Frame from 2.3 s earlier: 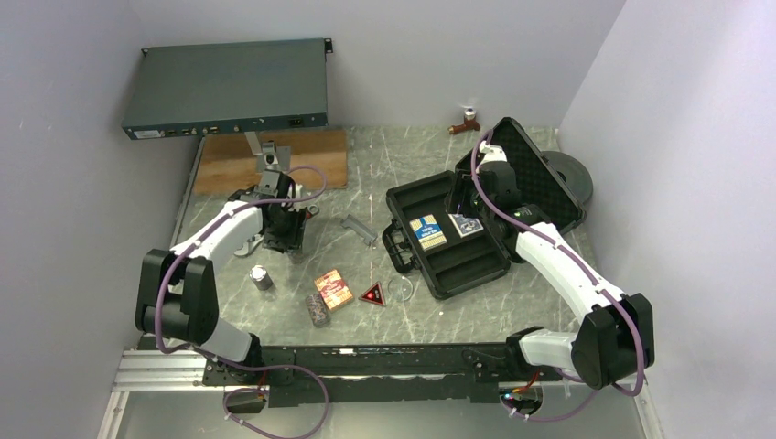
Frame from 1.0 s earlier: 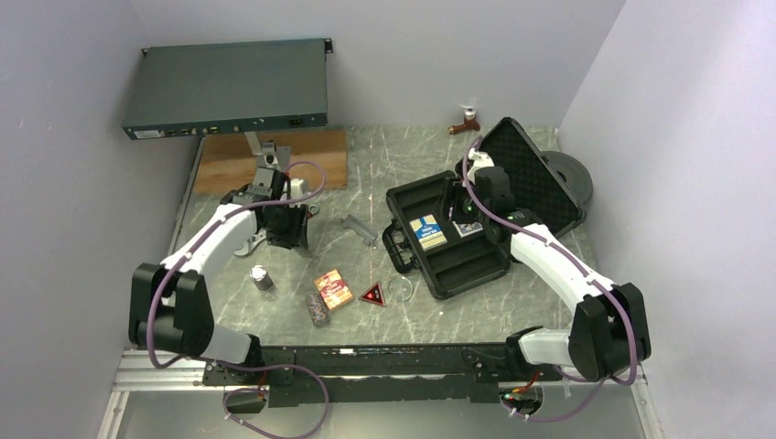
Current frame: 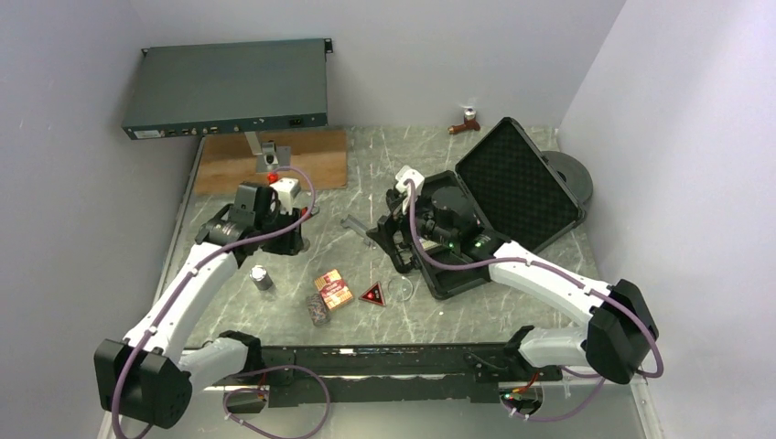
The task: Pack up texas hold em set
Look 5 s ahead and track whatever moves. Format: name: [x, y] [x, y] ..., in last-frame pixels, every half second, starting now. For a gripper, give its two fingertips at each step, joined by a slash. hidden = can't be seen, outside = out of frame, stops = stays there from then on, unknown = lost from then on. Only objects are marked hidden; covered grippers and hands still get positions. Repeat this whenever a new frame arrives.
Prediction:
brown poker chip stack: [302, 244] [313, 246] [326, 251] [338, 256] [340, 261] [340, 264] [359, 236] hidden [428, 164] [440, 187] [446, 199]
robot's left gripper: [288, 243]/[303, 246] [304, 240]/[316, 245] [316, 246]/[327, 253] [326, 254]/[336, 263] [331, 258]/[340, 269] [325, 249]/[341, 271] [292, 224]/[323, 249] [282, 220]/[314, 240] stops
robot's right gripper: [367, 232]/[389, 205] [353, 265]/[365, 229] [345, 276]/[352, 240] [339, 275]/[343, 242] [338, 273]/[339, 258] [338, 277]/[339, 261] [353, 257]/[360, 244] [386, 198]/[400, 196] [424, 180]/[435, 188] [442, 195]/[449, 205] [445, 197]/[452, 208]

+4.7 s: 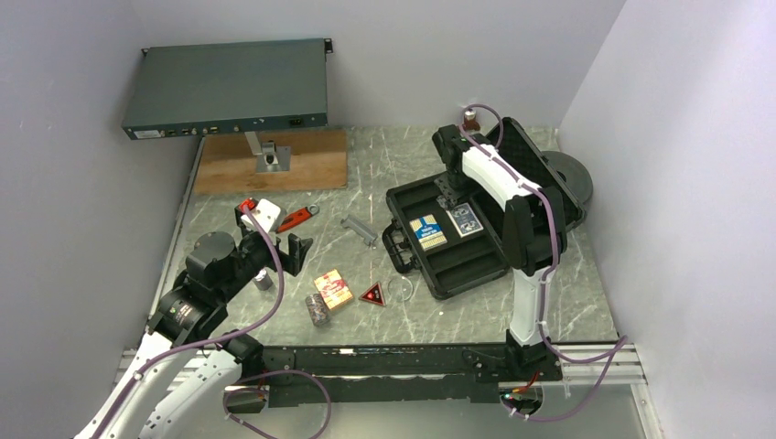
robot's left gripper: [280, 220]/[312, 239] [280, 220]/[312, 239] [281, 220]/[313, 239] [281, 220]/[313, 239] [281, 220]/[313, 239] [281, 220]/[313, 239] [281, 220]/[313, 239] [266, 225]/[303, 236] [235, 256]/[274, 247] [243, 279]/[274, 262] [247, 281]/[269, 267]
robot's right gripper: [444, 198]/[451, 208] [445, 197]/[452, 207] [445, 189]/[454, 203] [445, 179]/[458, 199] [434, 182]/[436, 183] [437, 196]/[437, 196] [441, 195]/[441, 195] [434, 177]/[451, 179] [424, 182]/[451, 183] stops

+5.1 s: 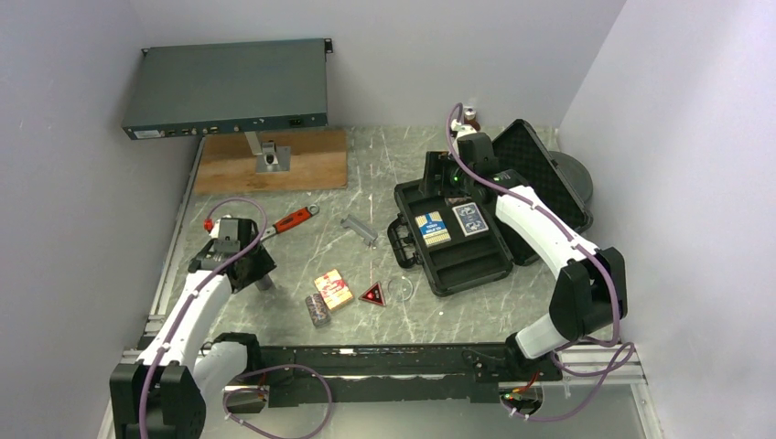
purple poker chip stack: [262, 278] [262, 278] [262, 278] [273, 270] [297, 242] [326, 228] [335, 236] [339, 240] stops
robot's left gripper: [247, 281]/[268, 268] [251, 279]/[265, 270] [252, 279]/[265, 270] [263, 275]/[276, 268] [284, 238]/[296, 236] [317, 222]/[327, 223] [329, 233]/[338, 238] stops
robot's right gripper: [421, 187]/[449, 187] [421, 187]/[449, 186] [421, 187]/[449, 187] [412, 193]/[439, 189] [374, 220]/[390, 205] [356, 253]/[360, 226] [344, 263]/[347, 234] [334, 257]/[337, 231] [332, 252]/[335, 228] [332, 252]/[335, 226] [332, 249]/[334, 233]

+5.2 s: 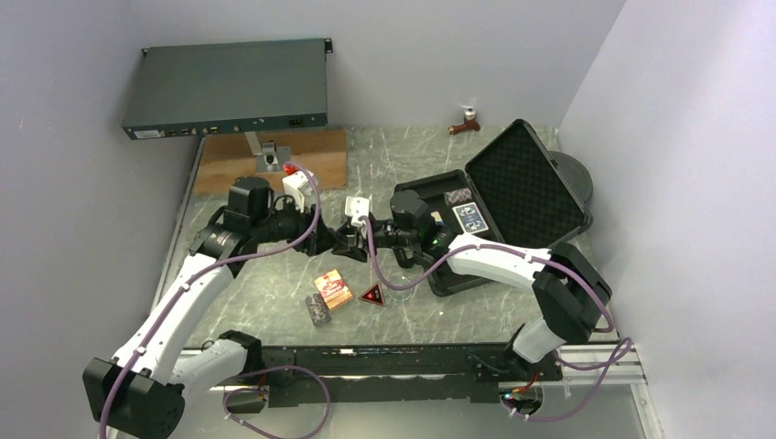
purple poker chip stack: [343, 240] [350, 231] [384, 189] hidden [427, 196] [425, 199] stops
robot's left gripper: [326, 231]/[339, 241] [295, 211]/[325, 227] [284, 208]/[316, 221] [273, 206]/[309, 217] [259, 206]/[298, 215] [257, 211]/[295, 220] stops
robot's right gripper: [333, 250]/[334, 235] [345, 246]/[350, 231] [375, 198]/[388, 194] [411, 192]/[423, 200] [428, 192]/[436, 203] [424, 195]/[431, 206] [421, 190]/[428, 202] [420, 194]/[427, 208] [416, 186]/[427, 209] [423, 171]/[437, 198] [413, 178]/[421, 185]

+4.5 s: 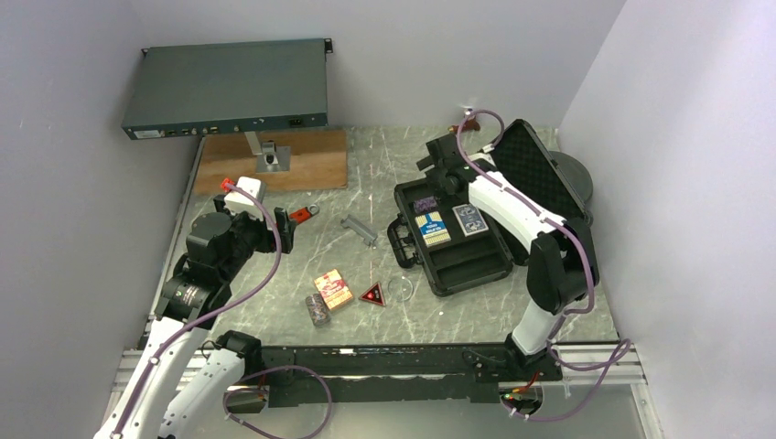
robot's right gripper: [424, 170]/[438, 196] [411, 180]/[419, 185] [410, 200]/[410, 200] [419, 202]/[420, 202] [422, 202]/[424, 202] [414, 197]/[427, 195] [385, 212]/[405, 205] [385, 251]/[411, 237] [381, 275]/[409, 262] [388, 287]/[421, 276] [389, 290]/[421, 280]

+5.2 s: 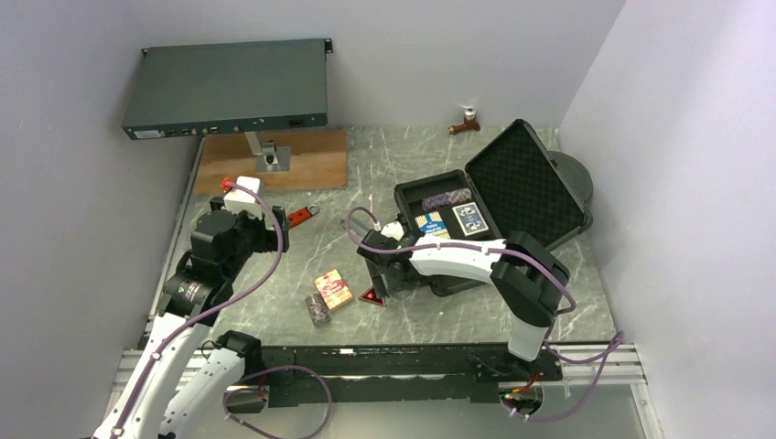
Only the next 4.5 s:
clear round dealer button: [400, 289] [400, 289] [400, 289] [395, 292] [387, 286] [376, 275] [379, 264] [413, 238] [443, 219] [461, 216]
robot's right gripper: [388, 292]/[419, 281] [386, 292]/[411, 283] [387, 292]/[408, 284] [385, 294]/[405, 285] [378, 286]/[399, 276] [366, 272]/[387, 262] [372, 257]/[393, 247] [405, 224]/[427, 218] [444, 216]/[466, 214] [459, 213]/[482, 214]

